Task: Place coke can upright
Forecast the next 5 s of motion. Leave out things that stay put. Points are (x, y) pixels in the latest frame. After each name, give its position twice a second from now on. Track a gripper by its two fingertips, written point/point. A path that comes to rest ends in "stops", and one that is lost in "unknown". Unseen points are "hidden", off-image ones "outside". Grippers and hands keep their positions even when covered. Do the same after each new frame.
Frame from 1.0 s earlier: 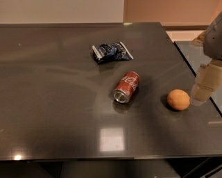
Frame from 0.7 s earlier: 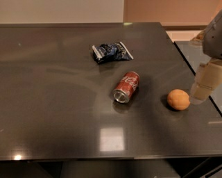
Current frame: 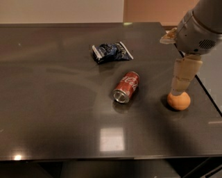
red coke can: (126, 87) (126, 87) (126, 87) (126, 87) (126, 87) (126, 87) (126, 87) (126, 87) (127, 86) (125, 79) (121, 71)
robot gripper: (160, 41)/(176, 94) (138, 43)/(162, 92) (121, 50)/(155, 94) (110, 59)/(150, 96) (107, 66)/(149, 98) (103, 73)/(149, 99) (104, 79)/(147, 99) (108, 84)/(142, 98) (114, 86)/(135, 95) (112, 78)/(134, 89) (108, 70)/(130, 80)

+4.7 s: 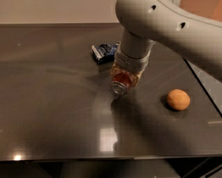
red coke can: (124, 77) (120, 67) (117, 62) (117, 60) (122, 58) (120, 61) (118, 63) (116, 66) (113, 69) (113, 70) (112, 72)
robot gripper: (112, 76)/(133, 87) (106, 66)/(129, 77) (102, 61)/(126, 71) (102, 59)/(126, 67) (109, 59)/(130, 63) (107, 62)/(128, 63) (105, 65)/(125, 63) (103, 68)/(123, 64) (101, 72)/(123, 67) (101, 74)/(123, 68) (100, 75)/(122, 69)

